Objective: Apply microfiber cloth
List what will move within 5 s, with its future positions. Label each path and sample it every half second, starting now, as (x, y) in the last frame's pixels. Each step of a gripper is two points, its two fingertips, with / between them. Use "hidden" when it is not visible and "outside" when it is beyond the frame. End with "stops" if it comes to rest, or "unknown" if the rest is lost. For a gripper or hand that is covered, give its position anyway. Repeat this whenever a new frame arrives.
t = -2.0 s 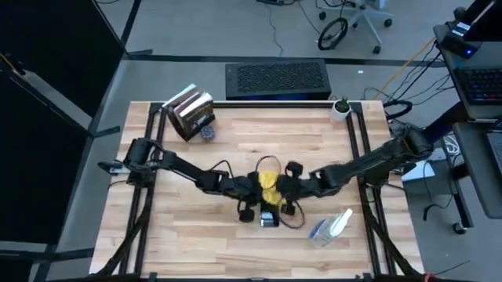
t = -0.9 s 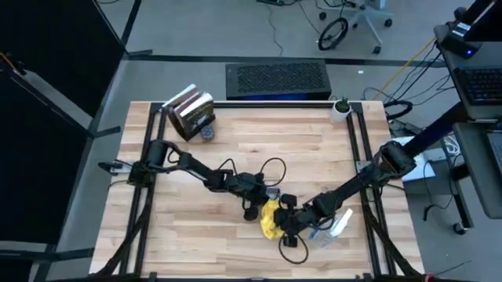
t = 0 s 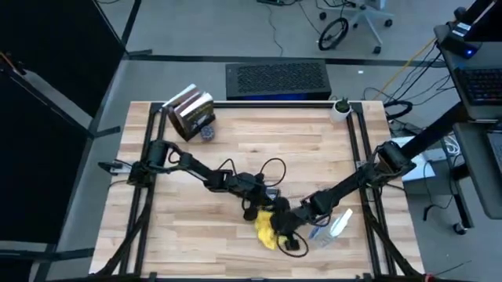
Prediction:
yellow microfiber cloth: (269, 229) (268, 225) (266, 221) (266, 220) (270, 221) (271, 219) (278, 216) (281, 199) (280, 193) (281, 185) (278, 175)
left gripper: (271, 200)/(271, 196) (271, 200)/(271, 196) (271, 200)/(271, 196) (271, 200)/(271, 196) (271, 200)/(271, 196) (271, 200)/(271, 196) (268, 197)/(269, 193) (263, 196)/(264, 192) (261, 201)/(262, 197) (259, 207)/(261, 203) (263, 215)/(265, 212)
right gripper: (267, 226)/(266, 223) (265, 223)/(265, 220) (264, 219)/(263, 216) (265, 219)/(264, 215) (268, 220)/(267, 217) (268, 218)/(267, 215) (274, 216)/(273, 213) (277, 201)/(277, 198) (277, 195)/(277, 191) (277, 189)/(277, 185) (274, 178)/(275, 175)

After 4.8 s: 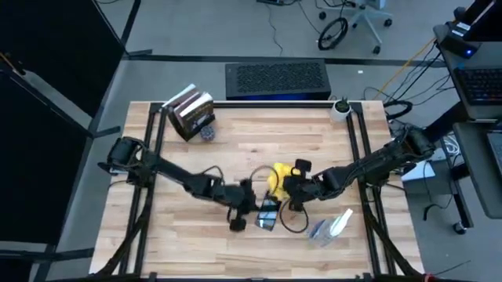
yellow microfiber cloth: (282, 180) (272, 166) (272, 179) (266, 183) (260, 188) (254, 190) (258, 184) (270, 174) (272, 179) (273, 189) (270, 191)
black smartphone: (268, 213) (271, 211) (271, 211) (264, 208) (258, 204) (253, 201) (252, 200) (254, 198) (255, 197) (256, 193) (256, 190)
left gripper: (259, 210)/(260, 207) (269, 223)/(271, 219) (267, 218)/(270, 213) (259, 211)/(261, 206) (251, 204)/(253, 199) (245, 199)/(247, 194) (245, 198)/(246, 193) (246, 197)/(248, 193) (246, 197)/(247, 192) (246, 189)/(247, 185) (246, 181)/(247, 178)
right gripper: (277, 185)/(278, 182) (270, 168)/(271, 165) (270, 181)/(271, 178) (266, 186)/(267, 183) (262, 191)/(263, 187) (257, 193)/(258, 190) (259, 187)/(260, 184) (270, 177)/(271, 174) (271, 181)/(272, 178) (271, 189)/(271, 186) (270, 191)/(270, 188)

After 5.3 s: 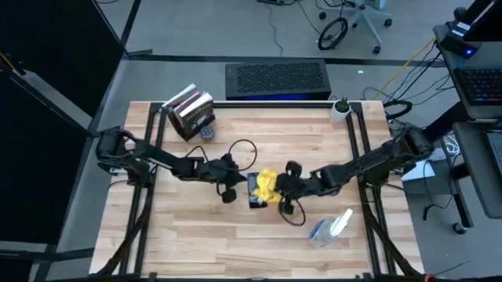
yellow microfiber cloth: (267, 186) (274, 184) (278, 183) stops
left gripper: (246, 180)/(247, 178) (246, 177)/(246, 175) (246, 175)/(246, 173) (246, 175)/(246, 173) (246, 173)/(246, 171) (244, 174)/(244, 171) (232, 171)/(232, 169) (215, 167)/(215, 165) (206, 168)/(206, 165) (198, 163)/(198, 161) (198, 164)/(198, 161)
right gripper: (269, 188)/(270, 185) (279, 182)/(278, 172) (291, 170)/(289, 160) (307, 167)/(306, 162) (309, 170)/(308, 165) (311, 166)/(311, 162) stops

